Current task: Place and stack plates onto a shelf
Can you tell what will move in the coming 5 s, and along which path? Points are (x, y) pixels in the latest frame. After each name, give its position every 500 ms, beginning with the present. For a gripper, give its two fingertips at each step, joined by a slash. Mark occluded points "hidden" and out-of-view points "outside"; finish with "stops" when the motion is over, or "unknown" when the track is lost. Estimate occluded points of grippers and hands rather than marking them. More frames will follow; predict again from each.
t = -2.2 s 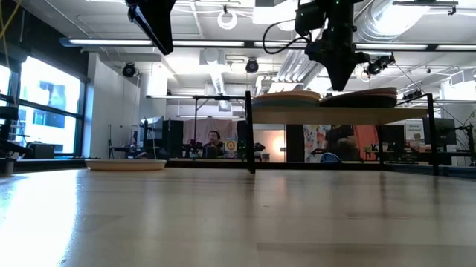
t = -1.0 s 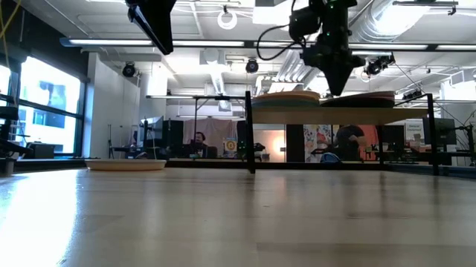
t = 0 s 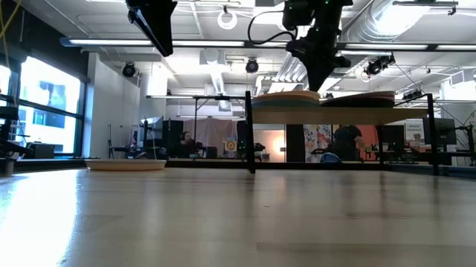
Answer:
tan wooden plate: (125, 165) (125, 165) (125, 165) (125, 165) (125, 165) (125, 165) (119, 163) (119, 150) (144, 120) (185, 83) (207, 63)
robot's left gripper: (168, 56)/(171, 55) (168, 56)/(171, 55) (144, 72)/(146, 73) (115, 116)/(117, 119) (127, 141)/(129, 143) (118, 163)/(120, 166) (117, 168)/(117, 169) (118, 152)/(118, 152) (115, 125)/(115, 125) (144, 92)/(144, 92) (165, 74)/(165, 74)
robot's right gripper: (313, 92)/(314, 93) (319, 95)/(320, 95) (315, 83)/(316, 83) (333, 68)/(333, 70) (339, 60)/(340, 61) (338, 60)/(339, 62) (335, 61)/(336, 63) (317, 61)/(318, 62) (306, 59)/(308, 61) (270, 46)/(277, 55) (258, 41)/(266, 50)

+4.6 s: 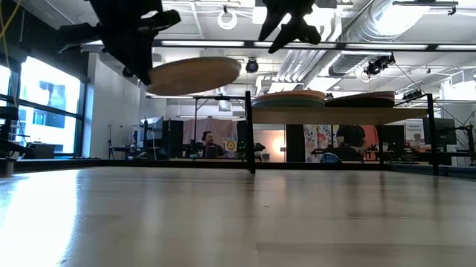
tan wooden plate: (193, 76) (211, 59) (216, 59) (221, 59) (226, 60) (237, 66) (248, 71) (263, 77) (277, 84) (289, 90) (289, 91)
robot's left gripper: (151, 85)/(151, 85) (168, 73)/(168, 73) (175, 71)/(175, 71) (179, 69)/(179, 69) (184, 66)/(182, 67) (187, 65)/(182, 68) (191, 61)/(187, 65) (193, 59)/(190, 63) stops
robot's right gripper: (263, 43)/(271, 52) (258, 42)/(267, 51) (258, 51)/(266, 60) (261, 57)/(262, 58) (263, 59)/(264, 59) (265, 62)/(265, 62) (278, 68)/(278, 68) (296, 68)/(296, 68) (313, 76)/(313, 76) (317, 85)/(317, 85) (317, 86)/(317, 86)

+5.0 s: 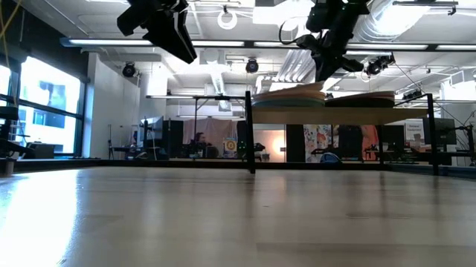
robot's left gripper: (195, 58)/(193, 61) (195, 58)/(193, 61) (196, 58)/(193, 61) (196, 62)/(194, 65) (195, 63)/(193, 65) (169, 58)/(169, 58) (140, 19)/(141, 15) (122, 24)/(123, 19) stops
robot's right gripper: (317, 86)/(317, 86) (316, 86)/(318, 86) (310, 84)/(317, 87) (317, 82)/(325, 86) (322, 82)/(330, 85) (339, 44)/(343, 50) outside (363, 50)/(366, 55) (359, 87)/(361, 85) (363, 102)/(365, 99) (375, 99)/(377, 97)

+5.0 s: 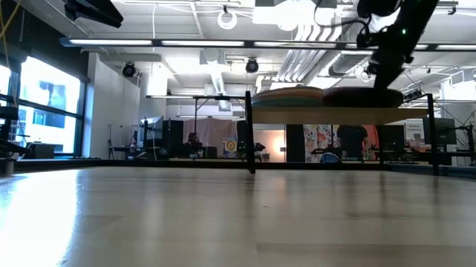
robot's left gripper: (122, 25)/(124, 21) (122, 26)/(124, 21) (114, 35)/(116, 30) (118, 53)/(119, 48) (121, 82)/(121, 78) (120, 106)/(119, 103) (120, 105)/(121, 105) (120, 104)/(121, 103) (119, 87)/(120, 85) (121, 82)/(122, 78) (121, 82)/(122, 79)
robot's right gripper: (375, 99)/(377, 97) (369, 87)/(372, 85) (353, 70)/(356, 75) (334, 51)/(334, 60) (334, 73)/(334, 82) (346, 111)/(347, 119) (348, 117)/(349, 124) (350, 108)/(351, 116) (359, 67)/(357, 77) (364, 51)/(361, 62) (364, 54)/(361, 66)

